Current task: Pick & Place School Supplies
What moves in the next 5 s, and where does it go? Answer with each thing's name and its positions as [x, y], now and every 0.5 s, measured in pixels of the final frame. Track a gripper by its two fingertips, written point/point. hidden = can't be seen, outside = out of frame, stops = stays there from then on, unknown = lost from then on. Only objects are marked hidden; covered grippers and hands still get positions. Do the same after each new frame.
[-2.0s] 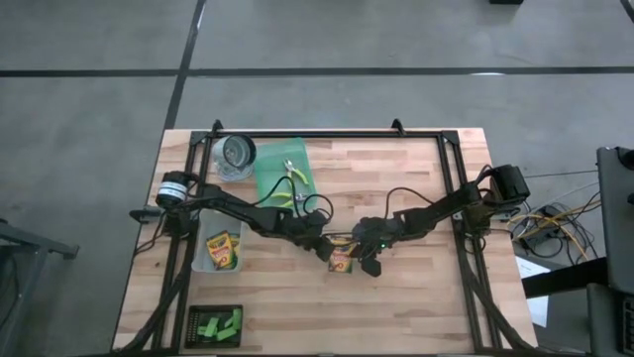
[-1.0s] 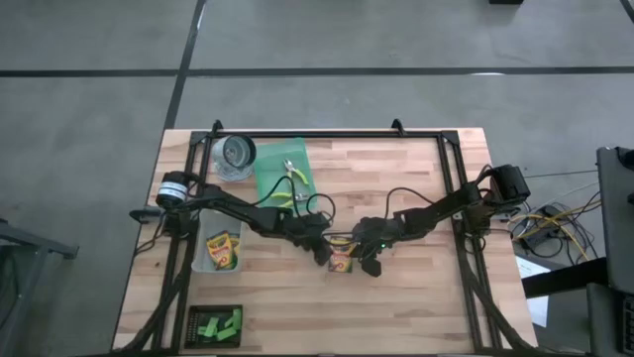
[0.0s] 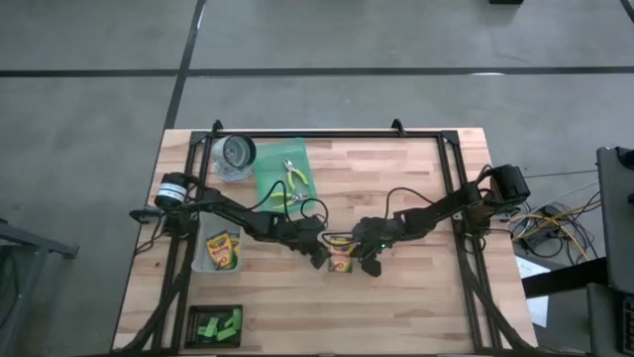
yellow crayon box: [341, 255] [341, 255] [342, 253] [342, 252] [342, 249] [343, 248] [343, 248] [344, 247] [345, 246] [349, 244] [359, 238]
robot's left gripper: [328, 250]/[332, 256] [332, 252]/[336, 256] [334, 251]/[339, 256] [333, 250]/[338, 255] [334, 250]/[337, 253] [334, 250]/[337, 253] [335, 251]/[337, 252] [335, 251]/[337, 252] [339, 250]/[341, 252] [344, 250]/[345, 250] [353, 245]/[354, 245]
robot's right gripper: [351, 255]/[351, 255] [351, 255]/[351, 255] [351, 255]/[351, 255] [350, 248]/[350, 248] [350, 249]/[350, 249] [350, 249]/[350, 249] [351, 247]/[351, 247] [374, 218]/[374, 217] [389, 202]/[389, 202] stops

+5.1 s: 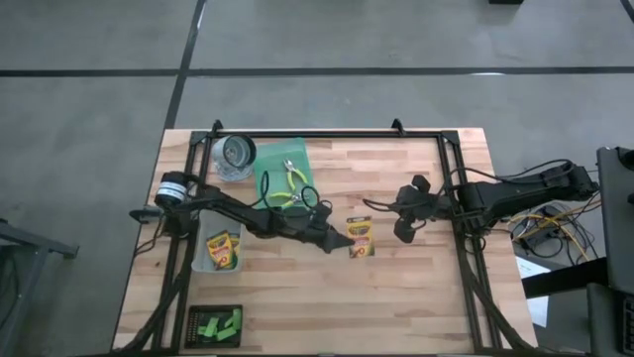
yellow crayon box: [361, 237] [353, 207] [320, 189] [278, 182] [257, 195] [242, 212] [227, 230] [223, 236] stops
robot's left gripper: [354, 242]/[355, 242] [348, 215]/[347, 216] [318, 191]/[318, 193] [275, 182]/[277, 183] [238, 203]/[241, 202] [218, 235]/[221, 235] [215, 237]/[218, 238] [226, 232]/[229, 233] [222, 233]/[229, 234] [223, 234]/[233, 237] [246, 211]/[255, 215]

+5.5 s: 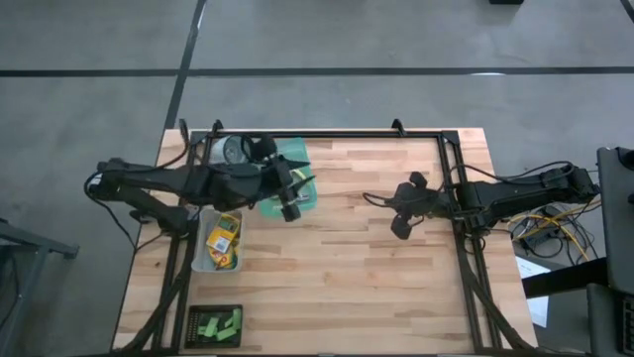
robot's left gripper: [307, 162]/[312, 173] [327, 180]/[329, 192] [292, 185]/[295, 195] [255, 173]/[259, 182] [246, 164]/[252, 172] [243, 166]/[248, 174] [233, 165]/[239, 173] [241, 176]/[245, 185] [253, 203]/[254, 212] [254, 215]/[253, 224] [254, 216]/[253, 225]
robot's right gripper: [385, 202]/[385, 202] [366, 192]/[366, 192] [373, 197]/[373, 197] [417, 176]/[417, 176] [441, 173]/[441, 173] [448, 170]/[448, 170] [435, 173]/[435, 173] [407, 185]/[407, 185] [402, 193]/[402, 193] stops

